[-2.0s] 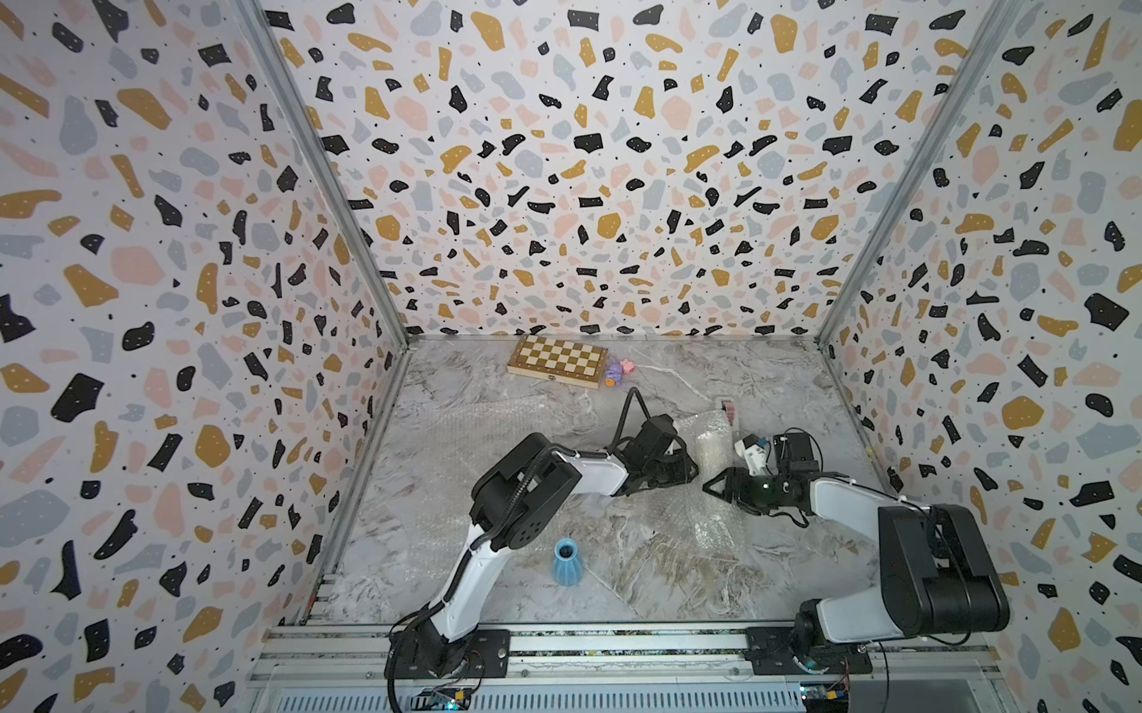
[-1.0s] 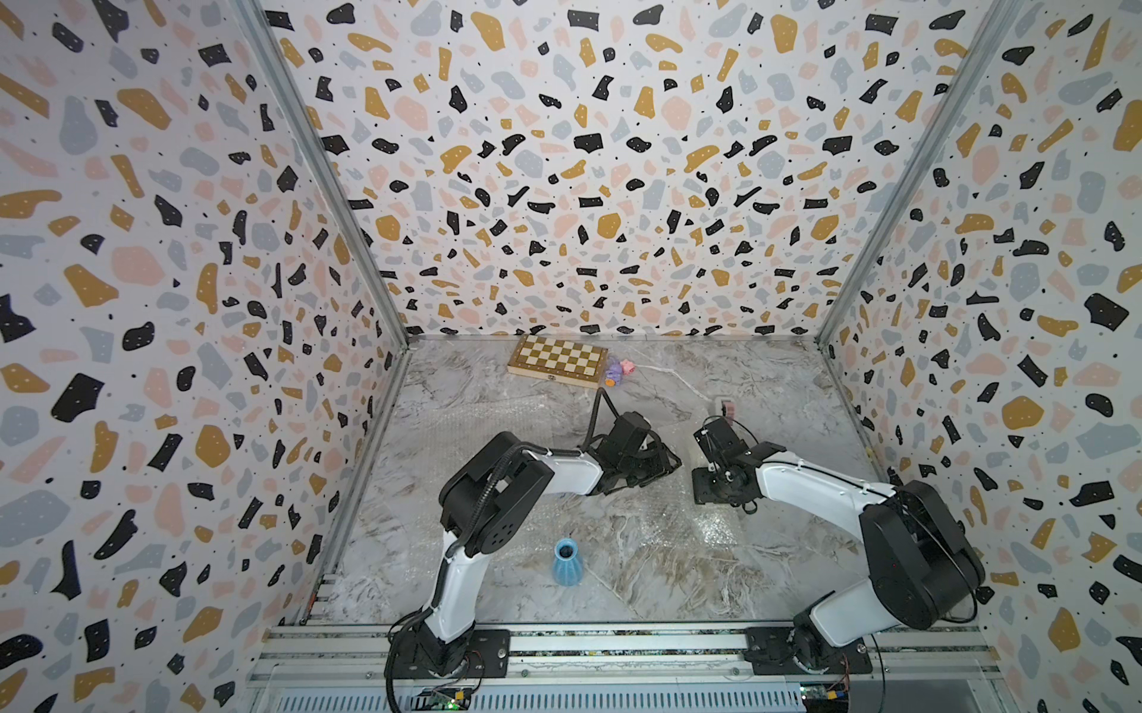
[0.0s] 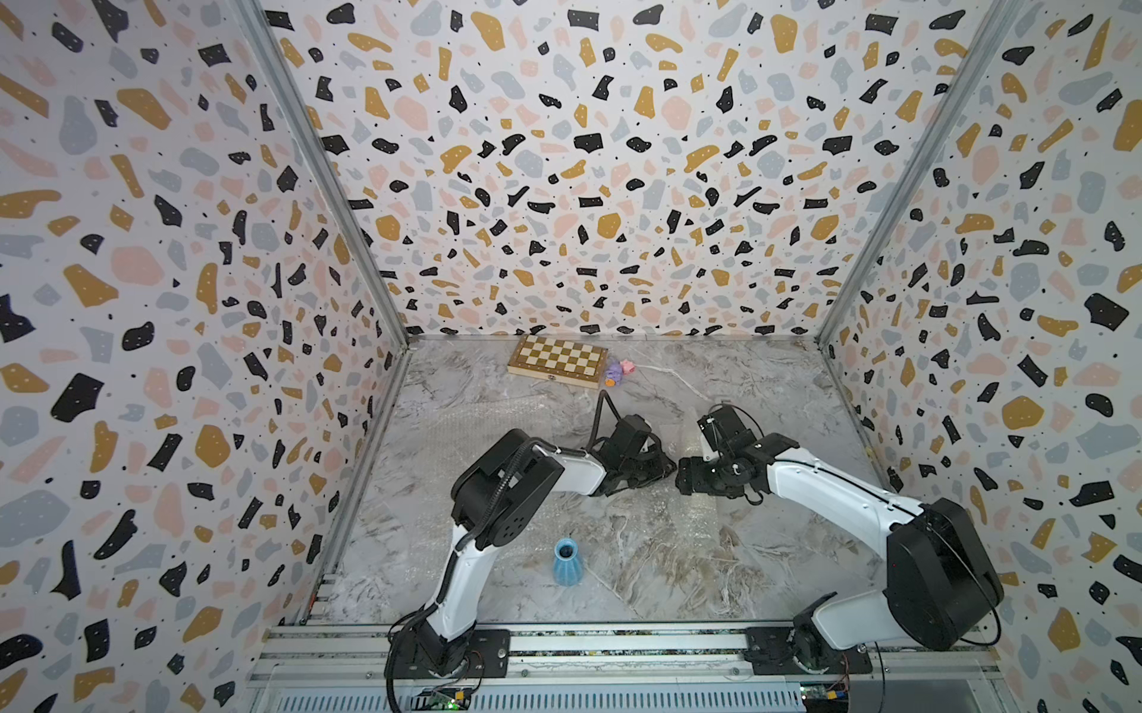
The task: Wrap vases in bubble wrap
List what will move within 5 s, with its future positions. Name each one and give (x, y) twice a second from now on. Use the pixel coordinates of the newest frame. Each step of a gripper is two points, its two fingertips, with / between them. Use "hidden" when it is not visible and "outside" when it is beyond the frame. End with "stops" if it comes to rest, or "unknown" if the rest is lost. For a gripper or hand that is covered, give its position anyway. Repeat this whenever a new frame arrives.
white vase in bubble wrap: (698, 476) (688, 475) (679, 474) stops
left gripper: (671, 474)/(676, 465) (665, 474)/(670, 464) (655, 474)/(660, 463) (647, 476)/(653, 467) (655, 486)/(660, 477) (656, 489)/(662, 480) (660, 492)/(666, 483) (655, 492)/(662, 483) (650, 477)/(657, 468) stops

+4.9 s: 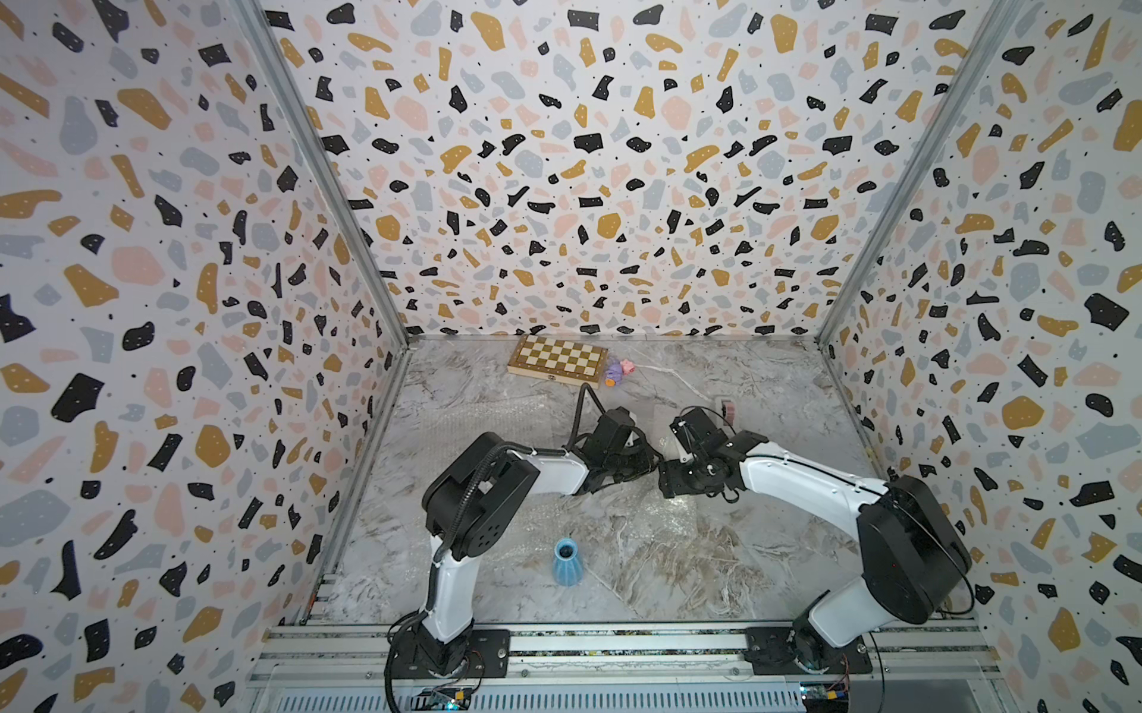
left gripper: (655, 469)/(662, 458) (649, 478)/(657, 469) (645, 483)/(651, 474) (632, 496)/(636, 486) (633, 494)/(637, 483) (638, 495)/(642, 473) (643, 501)/(650, 479) (654, 505)/(663, 483) (665, 509)/(676, 488) (671, 512)/(683, 492) (673, 513)/(686, 494)
right gripper: (660, 476)/(666, 497) (669, 478)/(678, 485) (661, 478)/(668, 487) (657, 478)/(664, 487) (655, 479)/(664, 488) (652, 488)/(662, 497) (657, 492)/(668, 502) (668, 489)/(678, 500) (678, 485)/(689, 498) (691, 474)/(701, 485) (689, 472)/(699, 483)

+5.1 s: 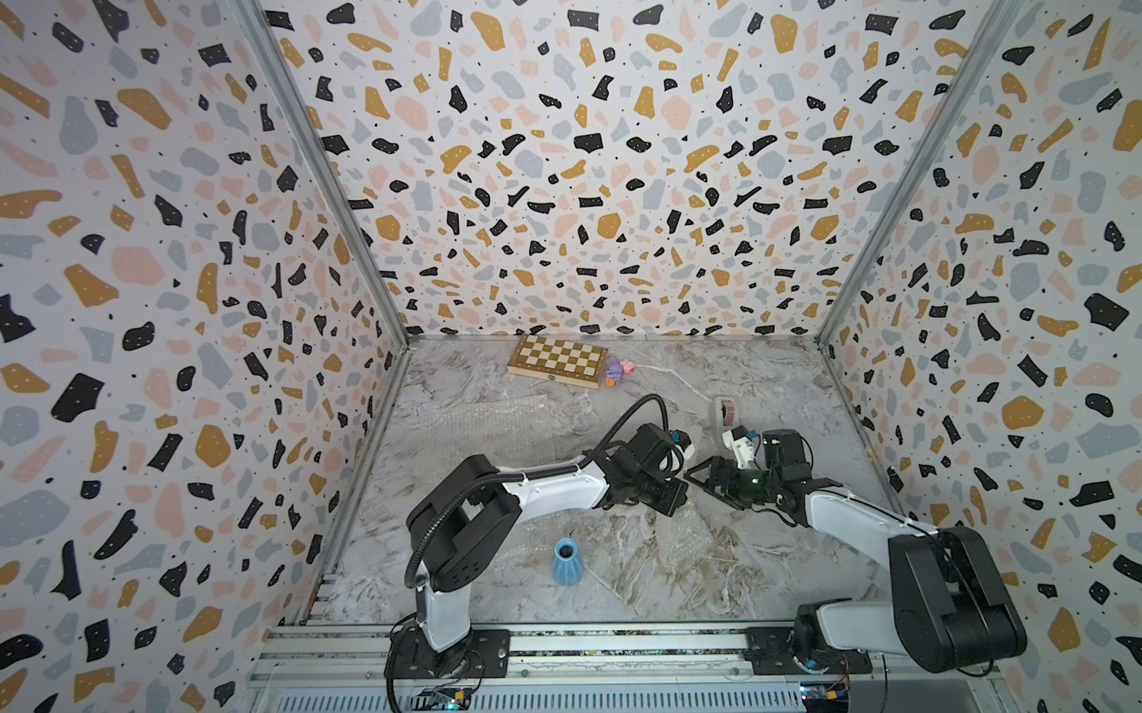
white vase in bubble wrap: (682, 488) (682, 488) (680, 488) (684, 488) (688, 488) (685, 488) (683, 488) (679, 485) (671, 483) (653, 481) (650, 480)
left gripper: (673, 513)/(687, 494) (674, 513)/(691, 497) (666, 494)/(682, 476) (673, 509)/(680, 496) (681, 511)/(688, 497) (678, 508)/(687, 495) (675, 505)/(685, 492) (680, 482)/(689, 467) (682, 485)/(691, 472) (662, 481)/(672, 472) (656, 478)/(666, 470)
right gripper: (685, 474)/(696, 485) (683, 476)/(694, 487) (685, 471)/(691, 483) (692, 471)/(696, 484) (696, 475)/(700, 487) (690, 493)/(697, 501) (681, 515)/(690, 520) (674, 515)/(683, 520) (674, 511)/(682, 518) (688, 481)/(695, 488) (704, 450)/(712, 459)

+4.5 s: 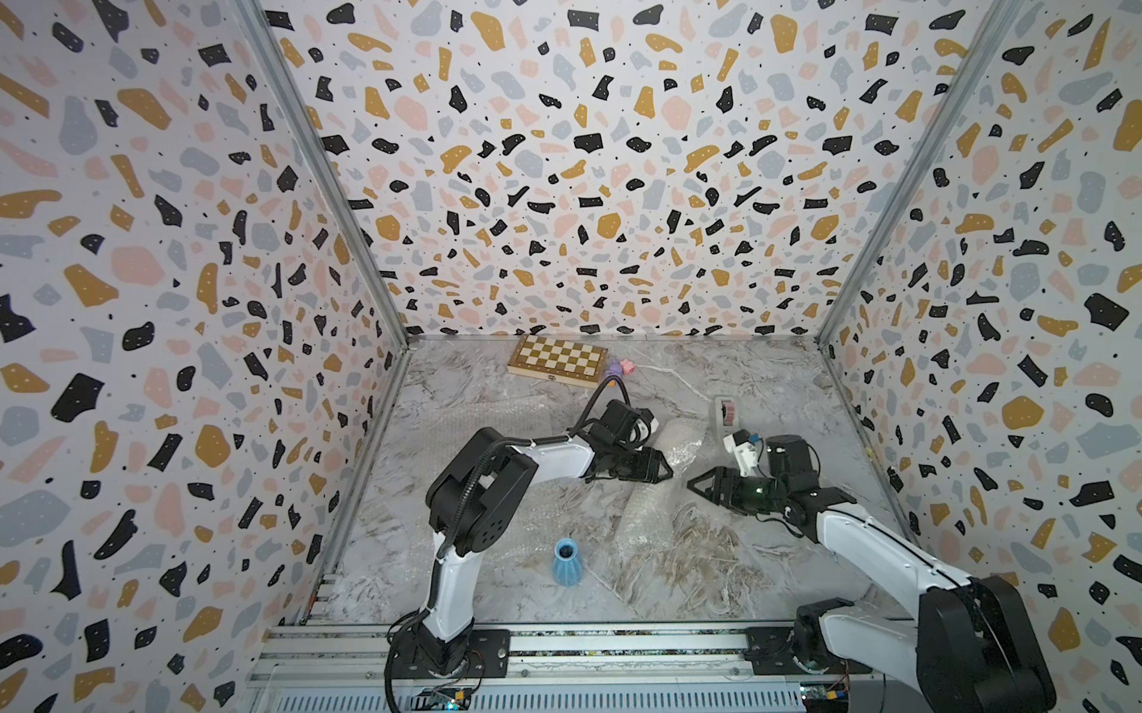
right gripper: (687, 483)/(694, 490) (703, 452)/(711, 460) (720, 421)/(728, 431) (725, 409)/(735, 420) (723, 412)/(733, 425) (723, 414)/(733, 426) (723, 414)/(731, 425) (723, 416)/(729, 425) (725, 421)/(729, 427) (728, 428)/(732, 433) (731, 439)/(734, 443)

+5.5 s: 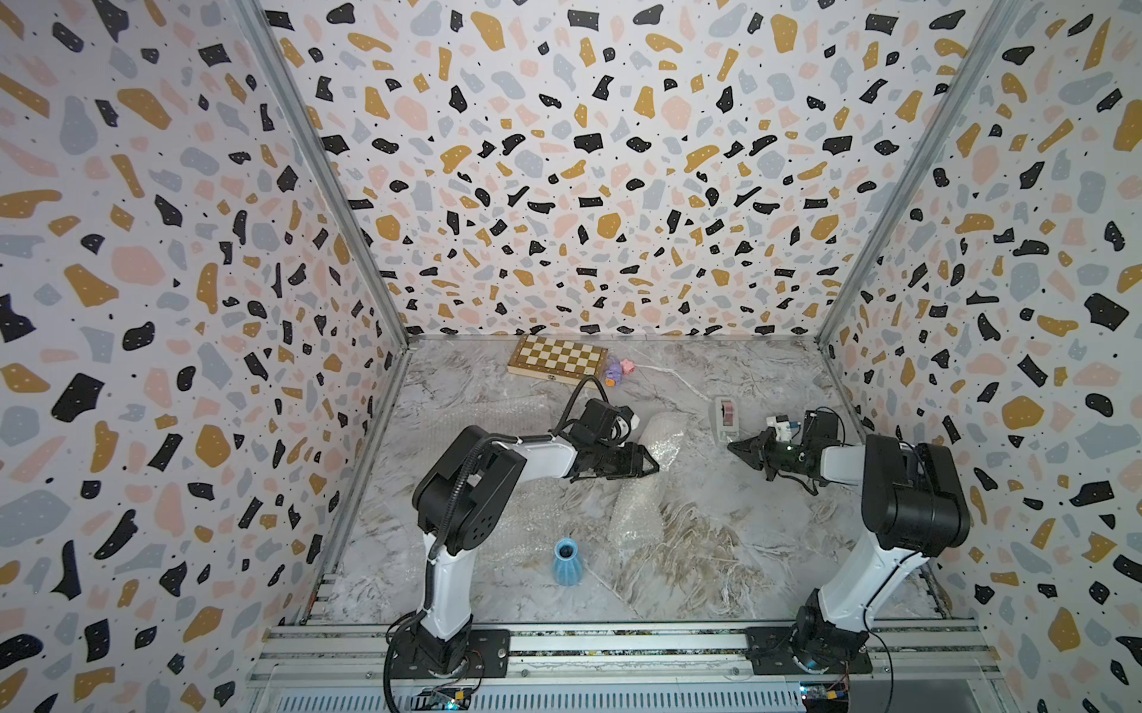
right gripper: (728, 446)/(732, 449) (733, 453)/(737, 458) (728, 447)/(732, 453) (680, 459)/(684, 463) (671, 467)/(674, 471) (667, 469)/(670, 472) (676, 465)/(679, 470) (672, 474)/(675, 478) (679, 465)/(682, 470) (676, 455)/(680, 460) (661, 453)/(667, 459)

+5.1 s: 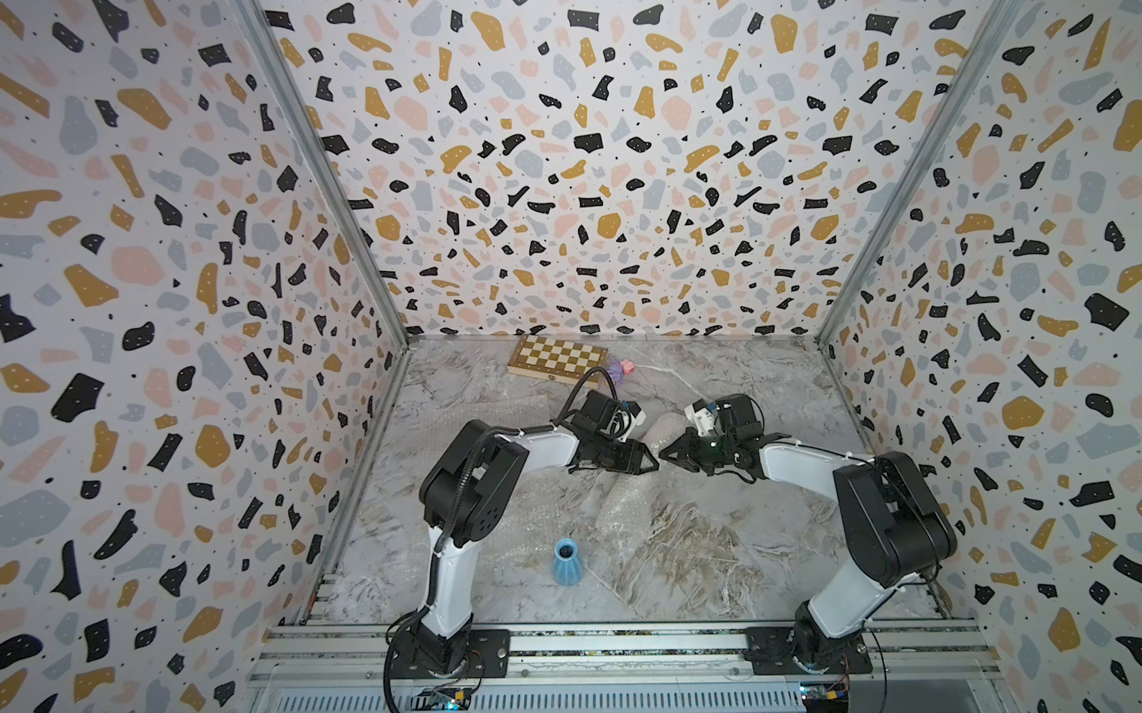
white vase in bubble wrap: (642, 474) (642, 474) (641, 473) (641, 472) (648, 457) (655, 442) (660, 428) stops
small blue ribbed vase: (566, 561) (566, 561) (566, 561) (566, 561) (566, 561) (566, 561) (566, 561) (566, 561) hidden hidden (590, 567)
left gripper: (648, 472)/(658, 465) (646, 482)/(655, 471) (644, 491)/(652, 476) (642, 501)/(649, 481) (650, 478)/(656, 458) (658, 455)/(662, 435) (645, 451)/(649, 429) (563, 504)/(565, 476) (522, 522)/(520, 494) (521, 520)/(520, 493) (534, 515)/(532, 491)
right gripper: (658, 453)/(664, 458) (659, 460)/(664, 465) (660, 467)/(664, 472) (660, 474)/(664, 479) (674, 460)/(679, 467) (688, 446)/(694, 454) (679, 459)/(691, 472) (592, 546)/(618, 576) (551, 564)/(572, 596) (549, 557)/(569, 582) (570, 538)/(589, 557)

